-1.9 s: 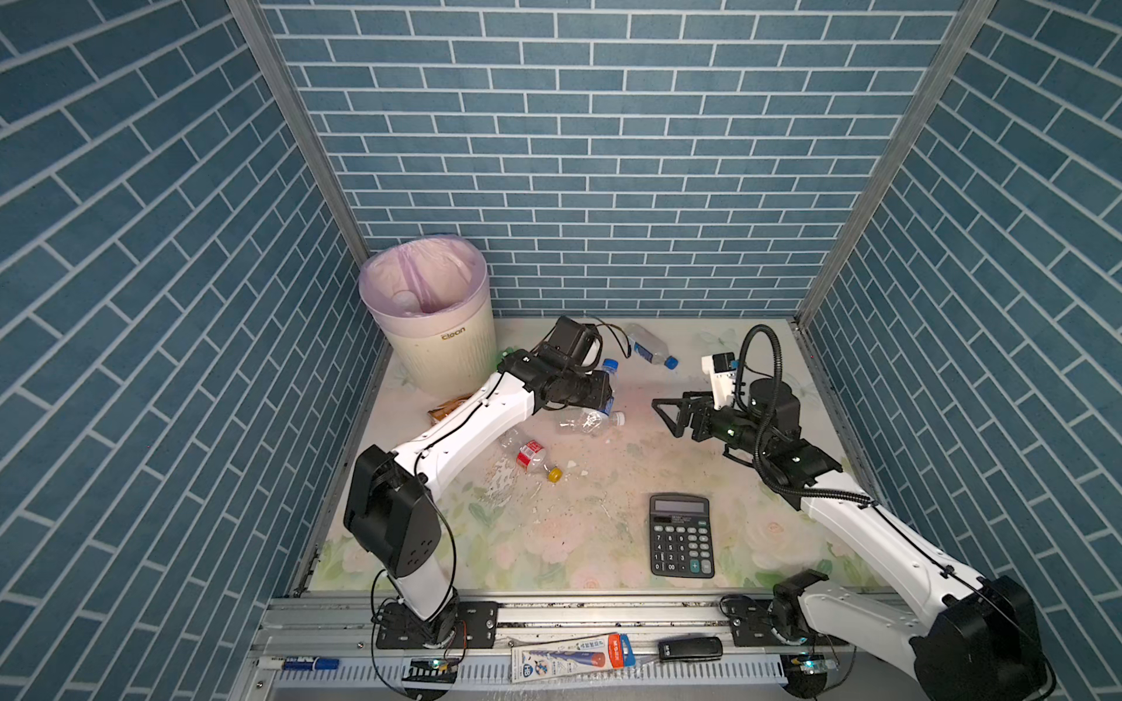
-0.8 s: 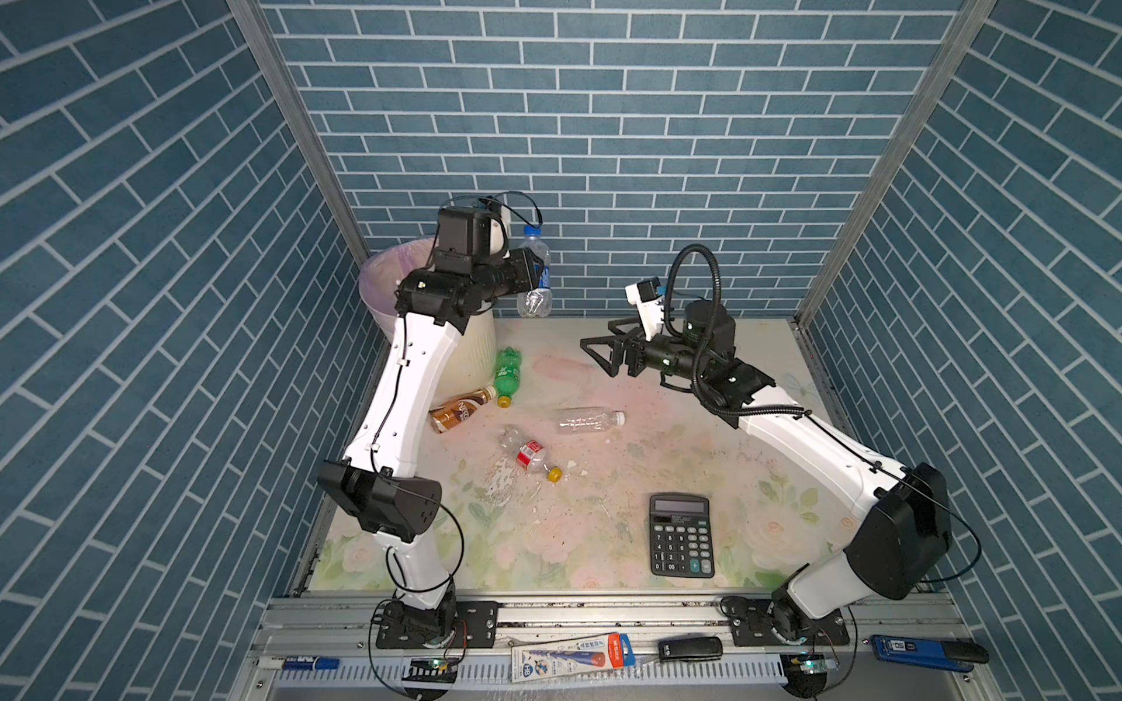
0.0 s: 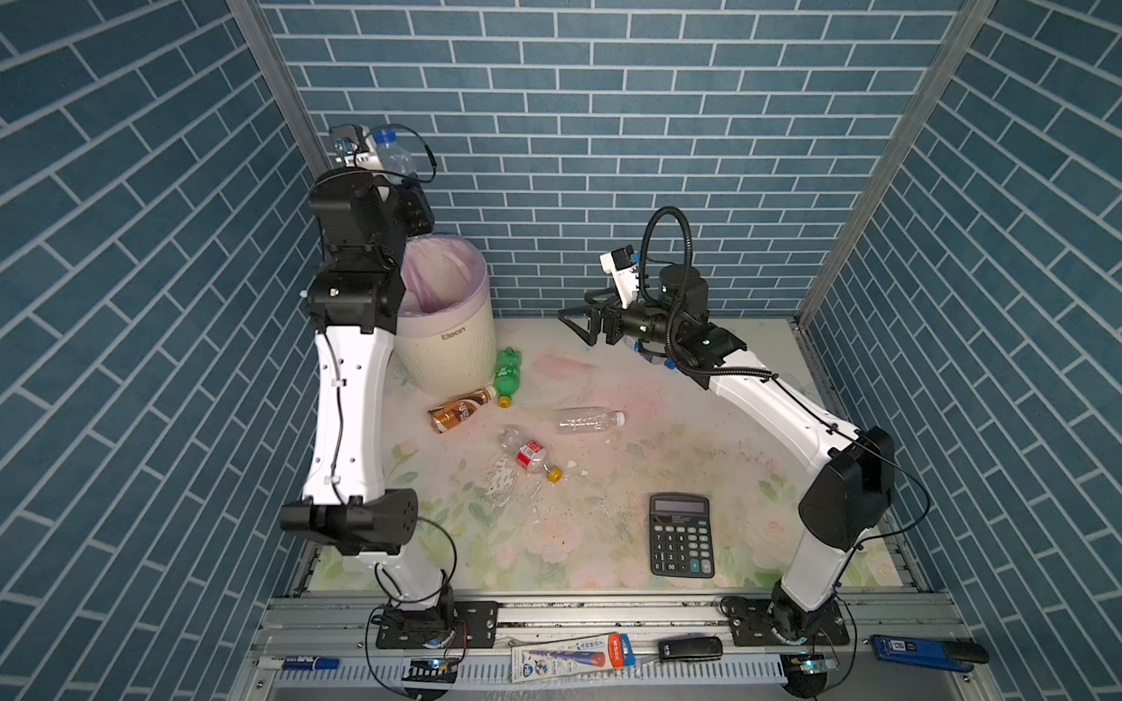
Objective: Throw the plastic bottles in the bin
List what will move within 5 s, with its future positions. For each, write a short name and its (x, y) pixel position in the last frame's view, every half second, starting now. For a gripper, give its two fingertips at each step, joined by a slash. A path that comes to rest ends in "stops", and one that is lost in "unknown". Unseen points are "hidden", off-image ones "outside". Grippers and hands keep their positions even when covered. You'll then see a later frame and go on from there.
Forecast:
blue-label bottle with blue cap: (649, 345) (649, 345) (649, 345) (649, 345) (649, 345) (649, 345) (646, 345) (645, 346) (646, 355) (631, 362) (617, 370)
robot's left gripper: (380, 186)/(416, 179) (398, 247)/(447, 232) (452, 245)/(508, 244) (516, 292)/(568, 304) (576, 331)/(618, 348) (586, 331)/(627, 348) (603, 333)/(645, 342) (591, 332)/(632, 329) (588, 332)/(629, 324) (576, 347)/(617, 341) (574, 346)/(613, 336)
robot's right gripper: (558, 314)/(583, 298) (559, 316)/(584, 300) (571, 317)/(599, 304) (631, 321)/(667, 318) (649, 348)/(685, 346) (640, 345)/(673, 339) (637, 359)/(661, 354) (640, 358)/(657, 355) (642, 370)/(660, 367) (637, 369)/(656, 366) (615, 380)/(634, 374)

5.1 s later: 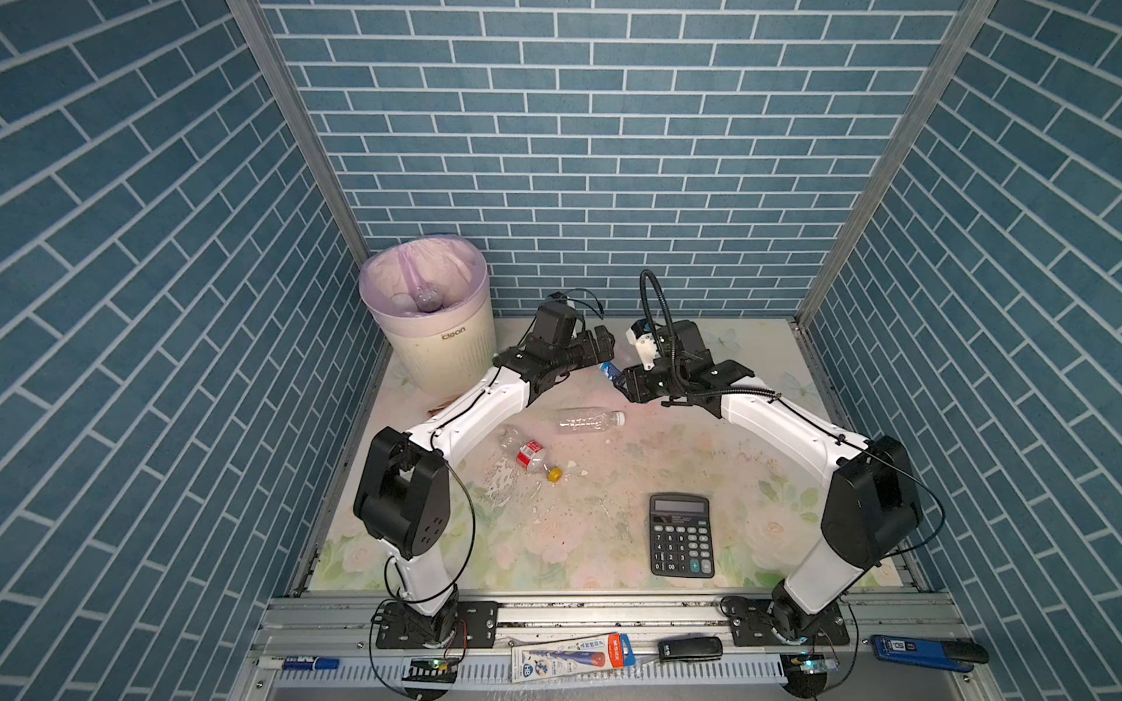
blue-label bottle with blue cap: (615, 372) (612, 370) (611, 368) (610, 367) (604, 372) (582, 370) (551, 329) (510, 282) (430, 209) (414, 200) hidden
robot's left gripper: (574, 350)/(612, 339) (573, 351)/(609, 337) (580, 348)/(609, 332) (589, 345)/(606, 334) (585, 350)/(603, 340) (557, 348)/(577, 340) (521, 299)/(546, 293) (474, 247)/(507, 244) (380, 173)/(425, 170) (363, 161)/(403, 156) (385, 237)/(436, 225)
robot's right gripper: (615, 383)/(633, 377) (611, 382)/(630, 376) (608, 379)/(626, 374) (605, 380)/(623, 376) (601, 385)/(625, 380) (596, 376)/(628, 367) (591, 368)/(623, 358) (575, 341)/(605, 322) (557, 315)/(584, 290) (542, 301)/(568, 274) (537, 306)/(563, 280)

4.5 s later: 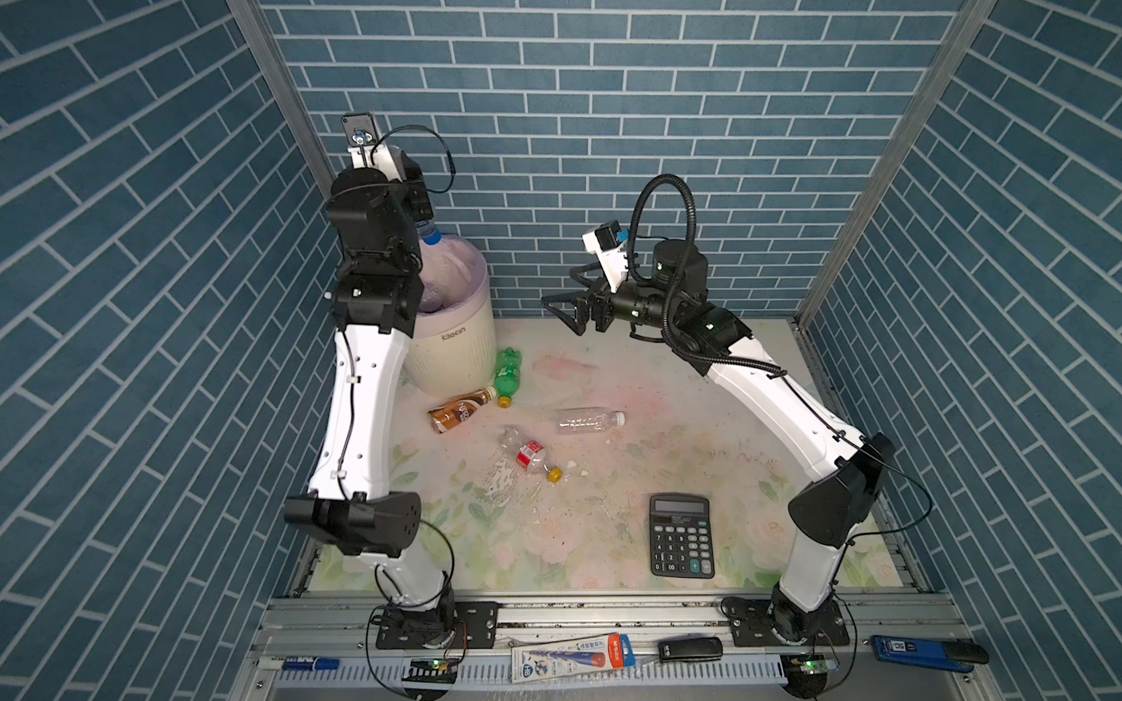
blue-label bottle with blue cap: (414, 200) hidden hidden (414, 291) stops
robot's left gripper: (363, 161)/(403, 156) (385, 237)/(436, 225) (425, 226)/(477, 216) (495, 289)/(542, 284) (524, 372)/(567, 368) (523, 403)/(563, 395) (524, 418)/(561, 407) stops
robot's right gripper: (542, 301)/(568, 274) (537, 306)/(563, 280) (547, 316)/(577, 294) (590, 339)/(623, 324) (605, 388)/(639, 376) (598, 423)/(628, 401) (591, 432)/(618, 408) (586, 438)/(608, 417) (588, 441)/(606, 424) stops

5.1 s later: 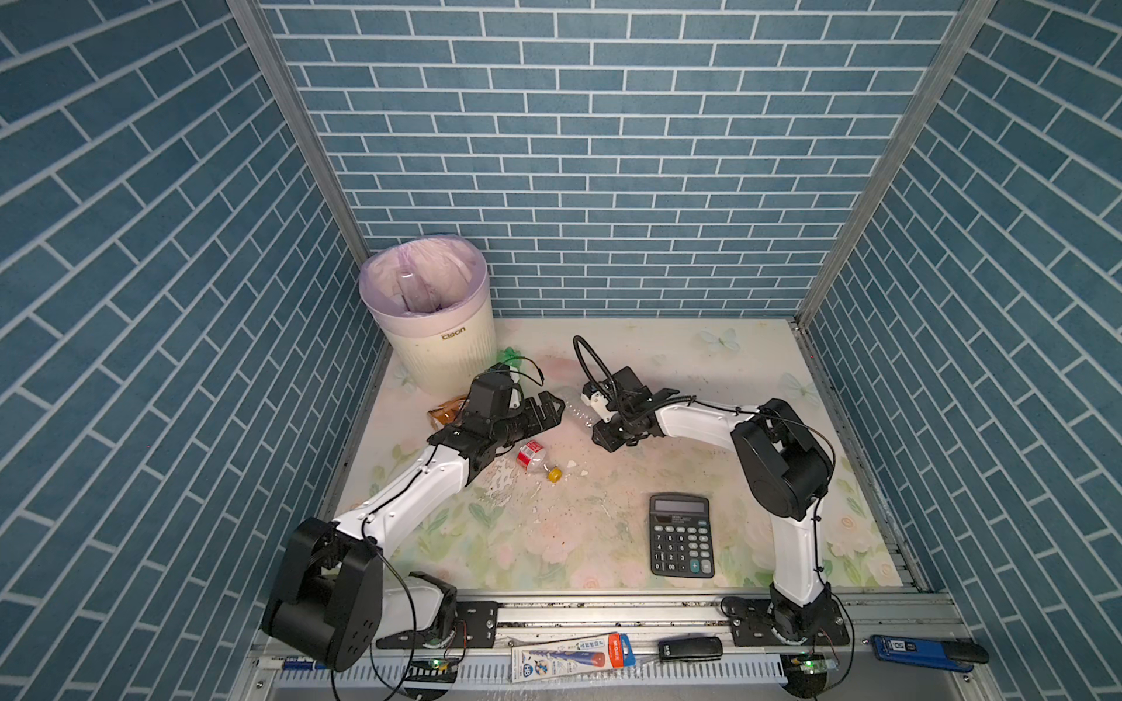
clear bottle with white cap: (591, 415) (589, 408) (588, 401) (586, 394) (584, 395) (573, 401) (556, 389) (507, 298) (445, 213) (405, 166) hidden
robot's left gripper: (529, 419)/(563, 404) (538, 415)/(568, 397) (552, 385)/(578, 364) (564, 383)/(583, 368) (568, 376)/(583, 366) (559, 390)/(575, 380) (536, 365)/(554, 356) (480, 271)/(501, 264) (431, 196)/(459, 193) (375, 146)/(408, 142) (411, 240)/(457, 228)
robot's right gripper: (593, 441)/(604, 433) (595, 435)/(605, 427) (594, 425)/(604, 418) (587, 423)/(597, 417) (587, 422)/(597, 416) (582, 420)/(597, 410) (580, 415)/(605, 402) (556, 352)/(585, 333) (533, 318)/(558, 295) (522, 305)/(546, 280) (523, 311)/(547, 287)

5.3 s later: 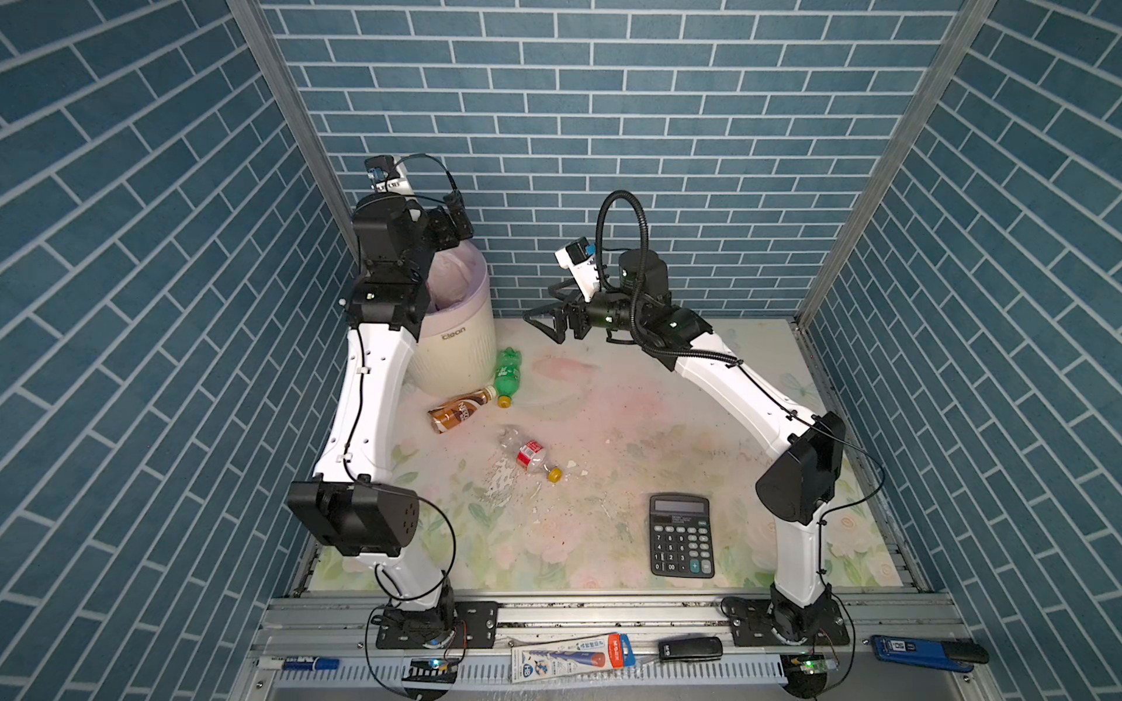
red-label bottle with yellow cap: (528, 452) (528, 452) (528, 452) (528, 452) (528, 447) (528, 440) (563, 408) (564, 396) (552, 396) (541, 395) (539, 393)
robot's left gripper: (407, 208)/(459, 195) (466, 262)/(508, 244) (498, 351)/(533, 330) (488, 413)/(513, 386) (485, 434)/(504, 403) (483, 436)/(502, 405) (484, 442)/(503, 411) (504, 415)/(527, 388) (520, 392)/(543, 372) stops
robot's right gripper: (523, 316)/(547, 292) (534, 342)/(561, 323) (555, 412)/(585, 395) (530, 452)/(558, 431) (533, 469)/(557, 452) (542, 466)/(553, 458) (571, 439)/(581, 435) (570, 427)/(580, 423) (553, 434)/(562, 429) (547, 428)/(556, 423) (544, 427)/(554, 422)

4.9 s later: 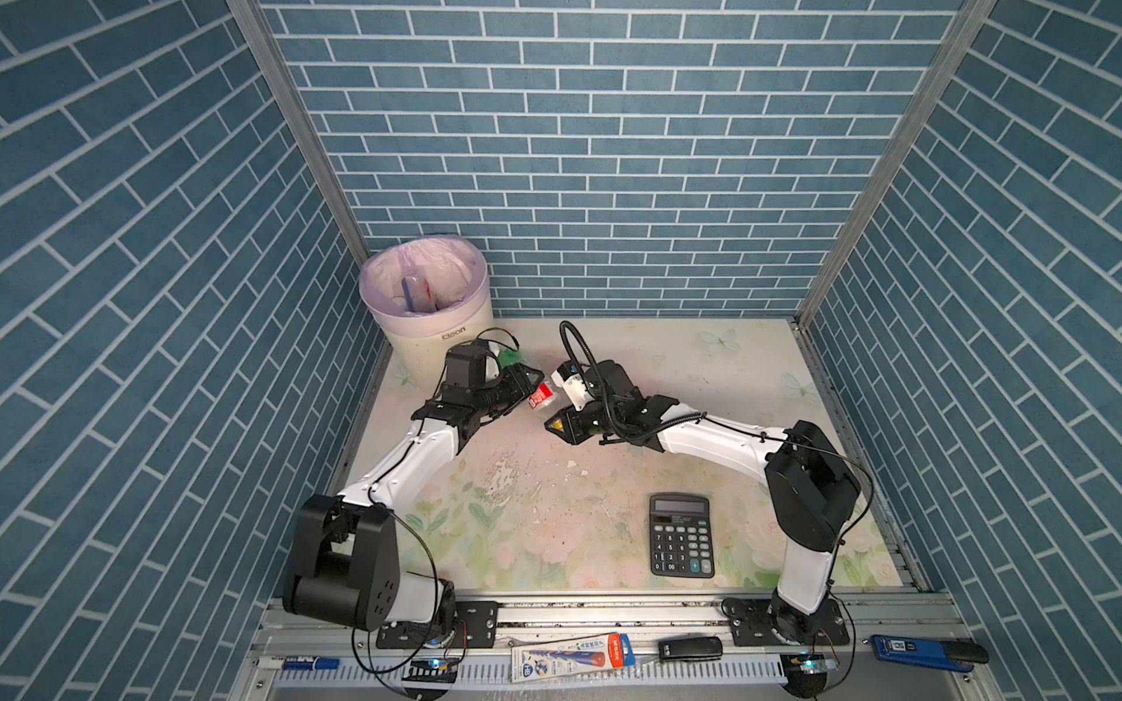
red-label bottle with yellow cap: (540, 393) (536, 394) (529, 396) (507, 353) (455, 265) (398, 168) (427, 261) (438, 298) stops
robot's left gripper: (526, 388)/(542, 375) (519, 388)/(541, 371) (520, 385)/(536, 372) (494, 343)/(514, 332) (425, 252)/(453, 242) (363, 144)/(401, 138) (420, 232)/(465, 221) (406, 203)/(458, 186) (469, 335)/(507, 315) (468, 404)/(494, 375) (460, 412)/(482, 381)
robot's right gripper: (545, 427)/(555, 422) (542, 424)/(551, 419) (538, 424)/(552, 417) (534, 410)/(557, 394) (504, 338)/(535, 308) (495, 328)/(526, 299) (507, 326)/(537, 301) (516, 333)/(548, 314) (532, 337)/(565, 333) (510, 399)/(539, 399) (496, 398)/(519, 402)

